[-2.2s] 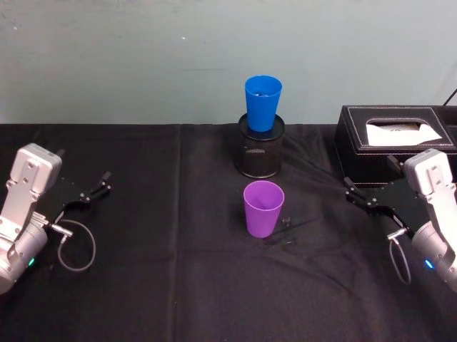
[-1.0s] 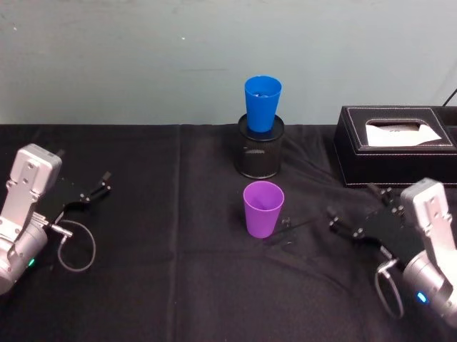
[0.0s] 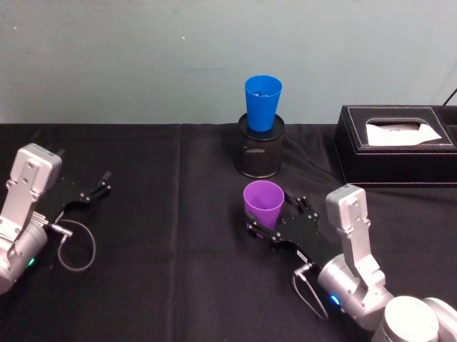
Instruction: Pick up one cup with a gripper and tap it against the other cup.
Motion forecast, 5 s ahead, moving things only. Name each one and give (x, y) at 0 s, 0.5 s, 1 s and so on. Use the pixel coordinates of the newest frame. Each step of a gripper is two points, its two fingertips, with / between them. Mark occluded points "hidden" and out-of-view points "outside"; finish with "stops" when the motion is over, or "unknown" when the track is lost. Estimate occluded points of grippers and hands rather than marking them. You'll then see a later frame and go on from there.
purple cup: (263, 208) (263, 208) (266, 199) (284, 174) stops
robot's right gripper: (248, 215)/(286, 195) (240, 207)/(275, 190) (247, 195)/(275, 181) (262, 170)/(292, 156) stops

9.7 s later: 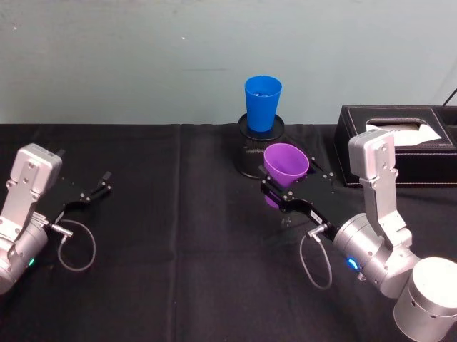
purple cup: (284, 174) (284, 174) (284, 174) (284, 174) (284, 174) (284, 174) (284, 172) (280, 160) (272, 137) (270, 127) (269, 123)
robot's right gripper: (262, 170)/(291, 156) (262, 170)/(291, 156) (262, 170)/(291, 156) (262, 170)/(291, 156) (262, 170)/(291, 156) (262, 170)/(291, 156) (262, 170)/(291, 156) (260, 154)/(289, 142) (252, 128)/(280, 118) (250, 118)/(277, 109) (249, 116)/(277, 107)

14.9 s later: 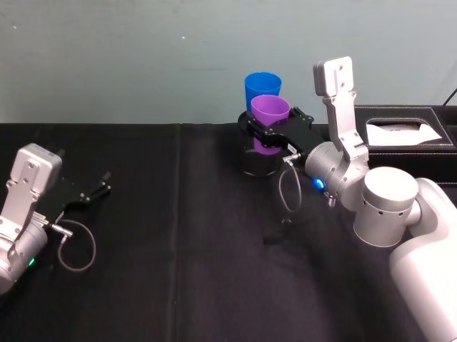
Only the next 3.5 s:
purple cup: (269, 124) (269, 124) (269, 140) (263, 181) (263, 196) (263, 203) (264, 207) (264, 207)
robot's right gripper: (250, 116)/(277, 107) (250, 116)/(277, 107) (249, 126)/(277, 117) (243, 179)/(271, 167) (243, 197)/(271, 184) (239, 196)/(279, 179) (289, 138)/(333, 128) (324, 152)/(370, 146)

